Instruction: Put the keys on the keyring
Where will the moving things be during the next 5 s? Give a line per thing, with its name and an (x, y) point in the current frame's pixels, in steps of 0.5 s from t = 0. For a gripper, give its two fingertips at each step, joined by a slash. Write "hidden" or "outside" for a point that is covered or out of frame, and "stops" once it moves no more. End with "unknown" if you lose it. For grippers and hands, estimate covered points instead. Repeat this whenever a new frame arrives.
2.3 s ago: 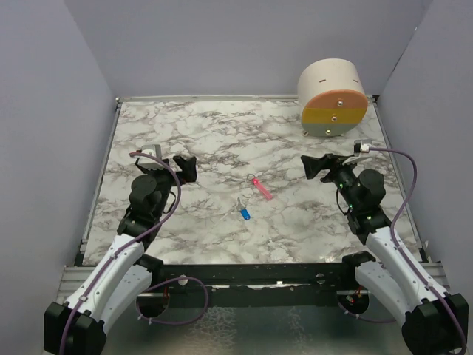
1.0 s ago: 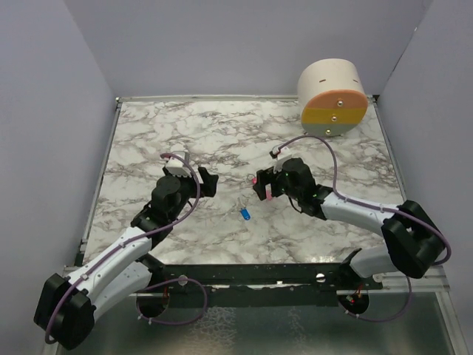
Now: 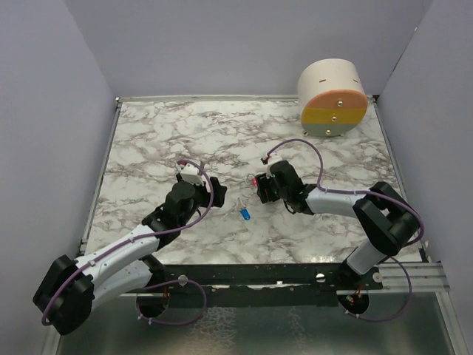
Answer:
keyring with pink strap: (261, 188) (261, 188) (263, 181) (264, 178) (263, 176) (263, 176) (264, 176) (264, 176) (264, 176) (262, 174) (260, 172)
robot's left gripper: (205, 184)/(226, 187) (205, 184)/(226, 187) (205, 185)/(226, 188) (213, 181)/(231, 186) (224, 180)/(238, 187) (231, 178)/(245, 187) (235, 175)/(249, 184) (242, 170)/(255, 180) (246, 167)/(259, 177) (255, 170)/(255, 170) (256, 174)/(256, 174)
robot's right gripper: (258, 192)/(270, 187) (262, 193)/(268, 191) (261, 180)/(264, 179) (262, 174)/(265, 173) (264, 176)/(266, 174) (264, 176)/(267, 174) (265, 176)/(267, 175) (264, 177)/(266, 175) (265, 177)/(267, 176) (265, 177)/(267, 176) (261, 170)/(264, 169)

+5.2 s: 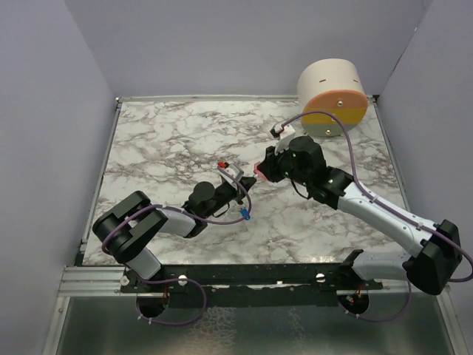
keyring with pink strap: (259, 172) (254, 176) (255, 176) (259, 177) (263, 182) (264, 183) (265, 183) (263, 180) (258, 176) (253, 172) (251, 170)
robot's left gripper: (256, 179)/(256, 179) (258, 187)/(258, 187) (259, 185)/(259, 185) (262, 182)/(262, 182) (263, 188)/(263, 188) (264, 184)/(264, 184) (265, 182)/(265, 183) (263, 178)/(265, 183) (248, 172)/(255, 175) (236, 173)/(246, 176) (227, 171)/(239, 173)
robot's right gripper: (258, 167)/(260, 165) (246, 151)/(260, 145) (266, 172)/(278, 167) (267, 175)/(274, 170) (266, 175)/(272, 171) (266, 178)/(272, 174) (266, 178)/(270, 175) (268, 176)/(269, 176) (268, 176)/(269, 176) (264, 163)/(265, 163) (250, 177)/(260, 173)

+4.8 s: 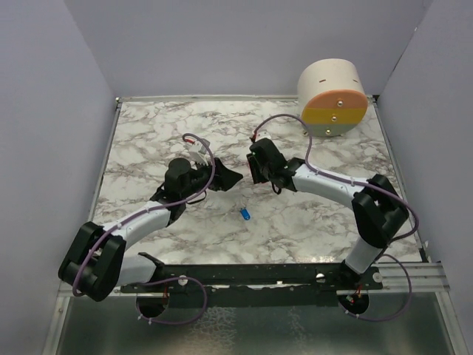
keyring with pink strap: (251, 169) (251, 170) (251, 170) (251, 170) (254, 163) (257, 157) (258, 159) (257, 160) (257, 163) stops
robot's left gripper: (231, 172)/(242, 175) (224, 171)/(237, 173) (224, 172)/(236, 174) (223, 172)/(235, 175) (223, 174)/(236, 176) (219, 171)/(232, 174) (219, 169)/(231, 173) (230, 172)/(241, 179) (232, 161)/(243, 168) (240, 161)/(249, 168) (246, 162)/(250, 166)
robot's right gripper: (254, 174)/(264, 171) (248, 179)/(261, 174) (247, 182)/(262, 176) (254, 178)/(259, 175) (256, 159)/(258, 159) (259, 157)/(261, 156) (261, 160)/(263, 159) (260, 162)/(261, 161) (260, 165)/(261, 164) stops

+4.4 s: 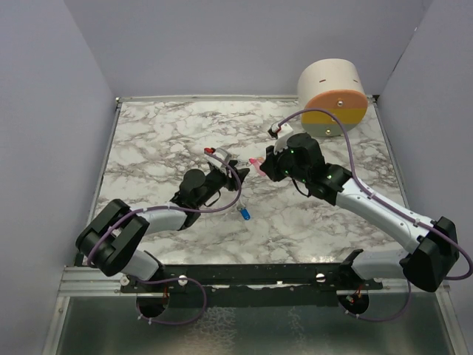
robot's left gripper: (239, 161)/(249, 168) (245, 163)/(249, 166) (247, 162)/(251, 165) (250, 163)/(250, 163) (255, 165)/(256, 165) (259, 168)/(259, 168) (260, 171)/(260, 171) (260, 166)/(260, 166) (254, 167)/(255, 167) (250, 169)/(250, 169) (247, 169)/(247, 169)
robot's right gripper: (261, 167)/(262, 166) (262, 168)/(263, 167) (263, 169)/(264, 168) (262, 169)/(264, 168) (259, 171)/(260, 170) (260, 165)/(262, 164) (254, 164)/(256, 164) (253, 167)/(255, 167) (268, 161)/(270, 160) (270, 165)/(271, 164) (268, 168)/(270, 168)

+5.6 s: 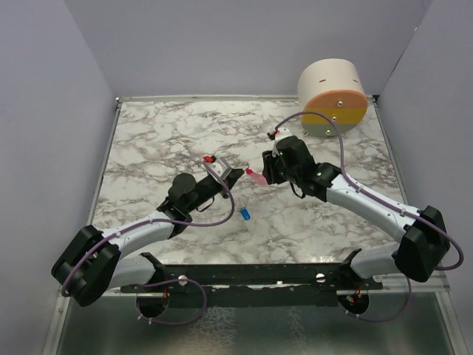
keyring with pink strap: (256, 177) (254, 184) (256, 186) (257, 192) (259, 195) (260, 195) (260, 194) (259, 185) (257, 180) (255, 177) (253, 175)
robot's left gripper: (244, 170)/(244, 170) (248, 175)/(248, 176) (259, 182)/(259, 182) (257, 182)/(257, 182) (259, 184)/(259, 184) (260, 184)/(260, 184) (259, 171)/(259, 187) (236, 156)/(252, 176) (232, 158)/(254, 172) (238, 166)/(248, 171) (238, 163)/(254, 174)
robot's right gripper: (264, 173)/(273, 169) (270, 174)/(278, 170) (264, 178)/(270, 173) (264, 179)/(269, 174) (261, 183)/(265, 178) (262, 183)/(263, 181) (262, 182)/(263, 182) (264, 171)/(265, 171) (259, 162)/(259, 162) (259, 161)/(260, 161) (255, 161)/(256, 161)

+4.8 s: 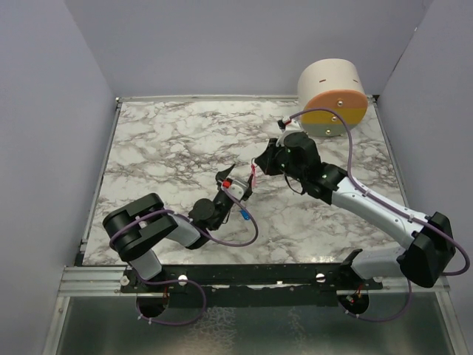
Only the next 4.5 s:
keyring with pink strap: (253, 175) (252, 175) (254, 175) (256, 175) (253, 175) (250, 175) (245, 178) (243, 184) (240, 189) (240, 196)
robot's left gripper: (237, 164)/(253, 174) (244, 165)/(257, 174) (253, 164)/(259, 168) (256, 167)/(258, 168) (256, 168)/(257, 168) (253, 168)/(253, 168) (247, 173)/(248, 173) (237, 172)/(237, 172) (241, 182)/(241, 182) (241, 189)/(241, 189)
robot's right gripper: (256, 160)/(257, 160) (255, 161)/(255, 161) (254, 162)/(254, 162) (254, 162)/(254, 162) (253, 162)/(254, 162) (253, 162)/(254, 162) (255, 157)/(260, 157) (270, 161)/(274, 160) (276, 170)/(281, 170) (277, 171)/(281, 170)

